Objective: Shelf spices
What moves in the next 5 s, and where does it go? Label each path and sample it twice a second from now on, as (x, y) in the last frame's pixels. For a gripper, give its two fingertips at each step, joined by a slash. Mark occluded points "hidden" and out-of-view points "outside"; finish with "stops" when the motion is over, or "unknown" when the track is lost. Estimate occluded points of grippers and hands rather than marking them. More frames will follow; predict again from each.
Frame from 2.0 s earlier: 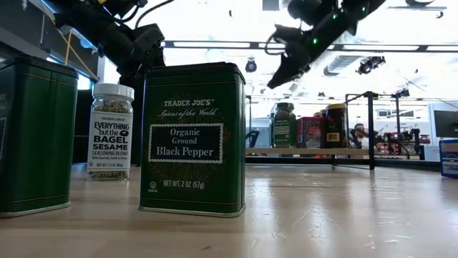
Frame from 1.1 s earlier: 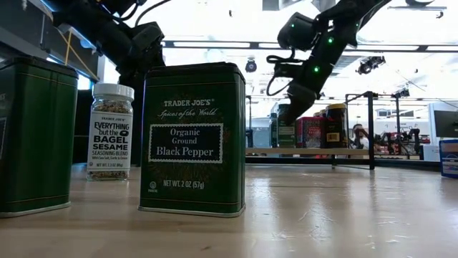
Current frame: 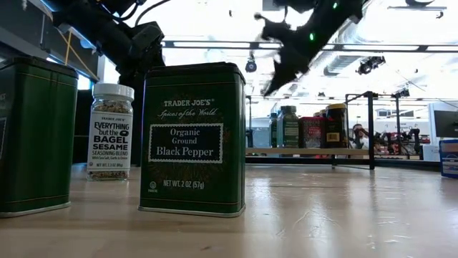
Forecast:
white-lidded bagel seasoning jar: (110, 132) (110, 132) (110, 132) (122, 123) (179, 76) (227, 92) (249, 116) (256, 125) (260, 129) stops
robot's left gripper: (166, 90)/(176, 81) (161, 92)/(169, 82) (122, 78)/(133, 72) (120, 76)/(131, 70) (120, 76)/(131, 71) (120, 76)/(131, 71) (122, 75)/(133, 69) stops
robot's right gripper: (265, 100)/(265, 99) (187, 63)/(187, 68) (103, 61)/(114, 77) (95, 90)/(107, 99) (143, 60)/(148, 64) (230, 77)/(232, 79) (245, 110)/(249, 111) (249, 116)/(253, 116) (251, 118)/(255, 116) (254, 119)/(260, 116) (252, 116)/(258, 112)

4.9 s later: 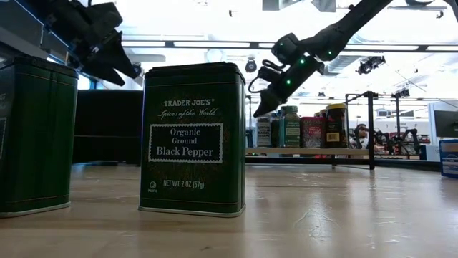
white-lidded bagel seasoning jar: hidden hidden hidden hidden hidden (92, 128) (98, 129) (131, 133) (186, 148) (242, 164) (242, 164)
robot's left gripper: (123, 74)/(134, 67) (124, 73)/(135, 67) (75, 39)/outside outside outside (78, 142)/(78, 142) (56, 89)/(42, 72) (137, 106)/(137, 96) (172, 90)/(172, 80) (171, 101)/(172, 93) (172, 116)/(173, 111)
robot's right gripper: (253, 117)/(259, 113) (251, 100)/(257, 95) (224, 62)/(228, 64) (220, 58)/(224, 60) (221, 61)/(226, 64) (207, 55)/(210, 66) (146, 39)/(166, 68) (154, 54)/(173, 78) (220, 93)/(238, 100) (248, 102)/(267, 111) (229, 131)/(258, 144)

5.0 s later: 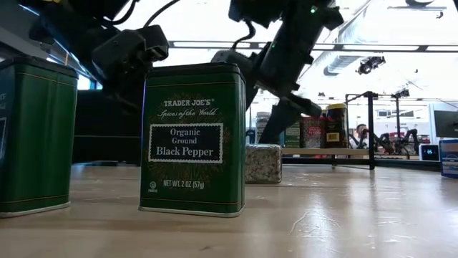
white-lidded bagel seasoning jar: (242, 164) (250, 164) (260, 142) (269, 127) (277, 141) (286, 156) (289, 161) (289, 161) (289, 161) (276, 161) (253, 118)
robot's left gripper: (172, 116)/(173, 111) (168, 119)/(168, 116) (168, 119)/(168, 116) (169, 119)/(169, 116) (170, 118)/(170, 115) (179, 110)/(177, 106) (176, 118)/(175, 114) (175, 119)/(174, 115) (168, 126)/(167, 123) (167, 127)/(166, 125) (171, 121)/(171, 117)
robot's right gripper: (229, 131)/(258, 144) (227, 168)/(259, 175) (235, 160)/(256, 163) (249, 110)/(268, 112) (254, 121)/(275, 123) (249, 108)/(271, 111) (219, 91)/(233, 103) (260, 126)/(277, 132) (258, 152)/(281, 153) (248, 161)/(262, 161) (232, 90)/(249, 89)

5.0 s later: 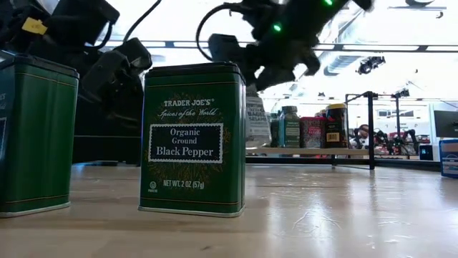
white-lidded bagel seasoning jar: (253, 118) (257, 136) (255, 140) (255, 140) (255, 140) (255, 140) (259, 135) (261, 124) (264, 124) (267, 127) (266, 127)
robot's left gripper: (171, 121)/(171, 117) (176, 114)/(176, 109) (175, 115)/(174, 110) (174, 116)/(174, 111) stops
robot's right gripper: (232, 90)/(249, 89) (243, 111)/(260, 112) (223, 115)/(256, 120) (232, 80)/(256, 99) (261, 77)/(244, 82) (262, 110)/(240, 112) (259, 110)/(249, 111) (252, 81)/(251, 83) (264, 109)/(264, 109) (264, 110)/(265, 109) (263, 108)/(263, 104)

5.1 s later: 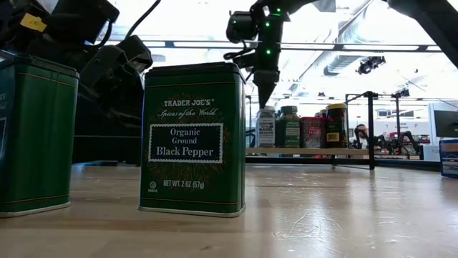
green black pepper tin: (193, 140) (193, 140) (193, 140) (193, 140) (193, 140) (193, 140) (193, 140) (193, 140) (193, 140) (193, 140) (197, 129)
robot's left gripper: (172, 118)/(172, 113) (173, 118)/(172, 113) (171, 117)/(170, 112) (171, 117)/(170, 112) (171, 117)/(170, 112) (171, 117)/(170, 112) (166, 116)/(164, 109) (143, 98)/(138, 85) (112, 79)/(103, 61) stops
robot's right gripper: (262, 108)/(262, 103) (258, 92)/(257, 90) (267, 127)/(267, 127) (267, 129)/(267, 129) (262, 127)/(262, 127) (262, 126)/(262, 126) (230, 71)/(230, 71) outside outside/(185, 25) (171, 44)/(200, 73) (168, 112)/(190, 118)

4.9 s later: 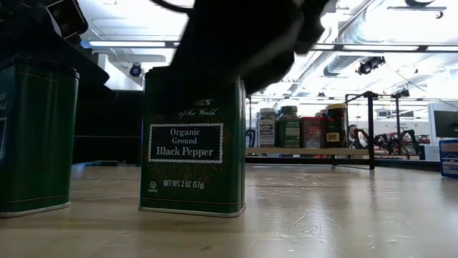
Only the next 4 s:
green black pepper tin: (193, 140) (213, 87) (223, 54) (233, 98) (234, 121) (236, 128) (240, 131) stops
robot's left gripper: (112, 81)/(103, 63) (112, 81)/(103, 63) (141, 79)/(138, 68) (170, 96)/(172, 93) (176, 101)/(179, 98) stops
robot's right gripper: (164, 101)/(191, 111) (186, 71)/(196, 78) (215, 42)/(216, 44) (227, 97)/(227, 97) (228, 118)/(228, 118) (230, 123)/(230, 122) (233, 125)/(233, 123) (235, 125)/(236, 122) (234, 122)/(234, 118)

